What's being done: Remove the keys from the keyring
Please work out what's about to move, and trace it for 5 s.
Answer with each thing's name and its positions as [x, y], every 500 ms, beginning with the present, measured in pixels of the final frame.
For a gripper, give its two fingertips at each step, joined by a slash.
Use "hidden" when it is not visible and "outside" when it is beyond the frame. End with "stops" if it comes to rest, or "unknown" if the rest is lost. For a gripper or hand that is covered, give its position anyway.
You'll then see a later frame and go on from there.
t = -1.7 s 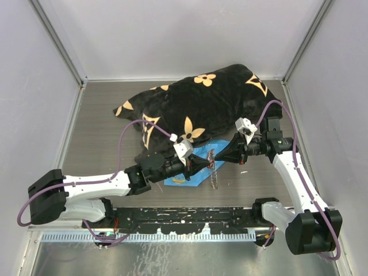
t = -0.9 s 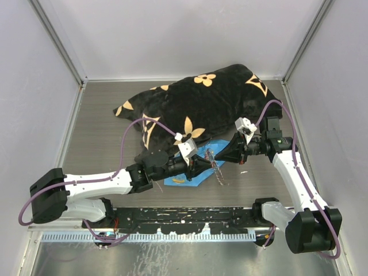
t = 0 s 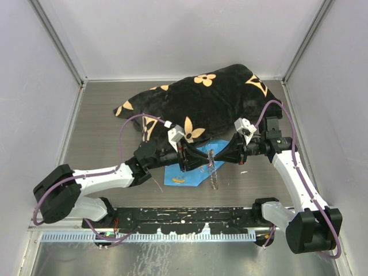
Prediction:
large metal keyring with keys: [212, 168] [213, 169] [212, 169] [211, 169] [212, 170] [212, 170] [212, 170] [211, 172] [210, 174] [207, 178] [206, 180]
robot's left gripper: [208, 156]/[209, 160] [211, 157]/[212, 160] [211, 157]/[212, 159] [211, 156]/[212, 159] [210, 156]/[212, 158] [212, 155]/[213, 158] [212, 156]/[213, 158] [213, 158]/[213, 158] [207, 162]/[207, 163] [207, 163]/[207, 164] [206, 167]/[206, 167]
robot's right gripper: [214, 158]/[214, 158] [214, 158]/[214, 158] [214, 157]/[214, 157] [214, 157]/[214, 157] [214, 158]/[214, 158] [214, 158]/[214, 158] [214, 158]/[214, 158] [214, 158]/[214, 158] [215, 162]/[213, 155] [212, 167]/[210, 157] [209, 168]/[208, 161]

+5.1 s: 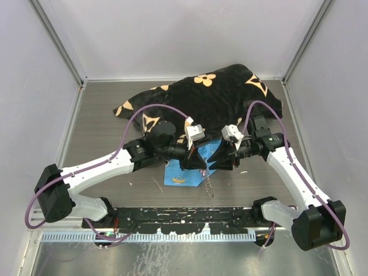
robot's left gripper: [206, 167]/[206, 167] [206, 166]/[207, 167] [204, 162]/[206, 166] [191, 160]/[194, 167] [202, 159]/[204, 163] [204, 161]/[205, 164] [204, 164]/[205, 165] [205, 165]/[205, 165] [205, 167]/[205, 167] [202, 170]/[202, 171] [199, 168]/[200, 171]

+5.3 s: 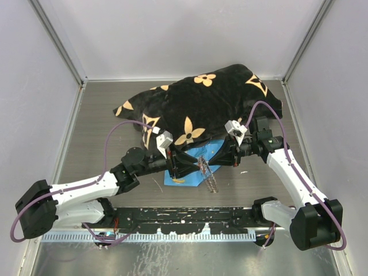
large metal keyring with keys: [208, 174] [207, 174] [207, 175] [208, 175] [205, 178] [204, 181] [204, 182] [203, 183] [204, 182] [206, 182] [205, 177]
robot's left gripper: [198, 161]/[200, 167] [202, 161]/[204, 166] [206, 162]/[207, 165] [207, 164]/[208, 164] [205, 166]/[205, 167] [202, 168]/[202, 168] [201, 172]/[201, 173] [202, 172]/[202, 172] [202, 171]/[203, 171] [203, 170]/[203, 172] [193, 163]/[197, 170]
robot's right gripper: [208, 162]/[208, 162] [208, 162]/[208, 162] [208, 162]/[208, 162] [208, 162]/[208, 162] [209, 165]/[208, 160] [210, 168]/[207, 156] [209, 169]/[206, 161] [206, 170]/[204, 166] [204, 171]/[203, 169] [204, 170]/[204, 170] [206, 167]/[206, 166]

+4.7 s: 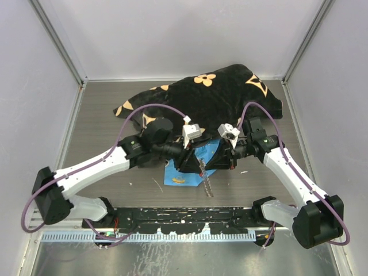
robot's left gripper: [200, 166]/[201, 171] [193, 164]/[196, 169] [201, 158]/[202, 161] [201, 163]/[202, 166] [203, 167]/[204, 169] [204, 169]/[204, 169] [205, 170]/[205, 171] [205, 171]/[205, 172] [198, 163]/[200, 168] [201, 164]/[203, 168] [206, 166]/[206, 168]

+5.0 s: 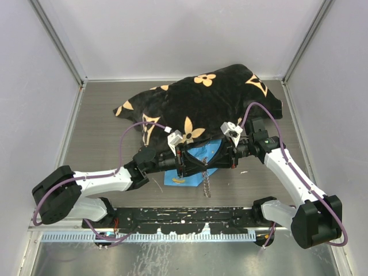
large metal keyring with keys: [206, 178] [207, 179] [204, 182] [205, 186] [204, 186] [203, 186] [208, 183] [207, 183] [205, 182] [203, 180] [203, 178]
robot's left gripper: [206, 165]/[206, 168] [206, 167]/[206, 167] [203, 170]/[204, 171] [202, 175]/[202, 175] [200, 176]/[200, 176] [201, 174]/[201, 175] [202, 172]/[202, 172] [202, 172]/[202, 173] [192, 163]/[195, 170] [194, 156]/[197, 162] [199, 159]/[201, 163]
robot's right gripper: [206, 166]/[206, 166] [206, 166]/[206, 166] [208, 170]/[205, 162] [208, 170]/[205, 162] [206, 171]/[204, 166] [205, 173]/[203, 169] [203, 174]/[202, 171] [203, 172]/[203, 172] [204, 169]/[204, 169] stops

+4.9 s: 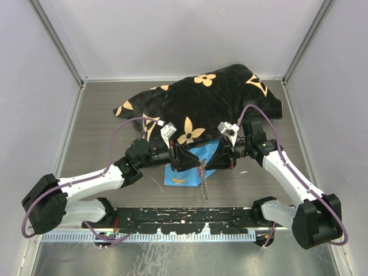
robot's left gripper: [199, 159]/[201, 163] [201, 162]/[202, 165] [201, 165]/[202, 167] [201, 166]/[202, 168] [201, 167]/[201, 168] [201, 169]/[201, 169] [203, 172]/[203, 172] [204, 172]/[204, 173] [200, 169]/[201, 172] [201, 168]/[202, 171] [203, 167]/[204, 170]

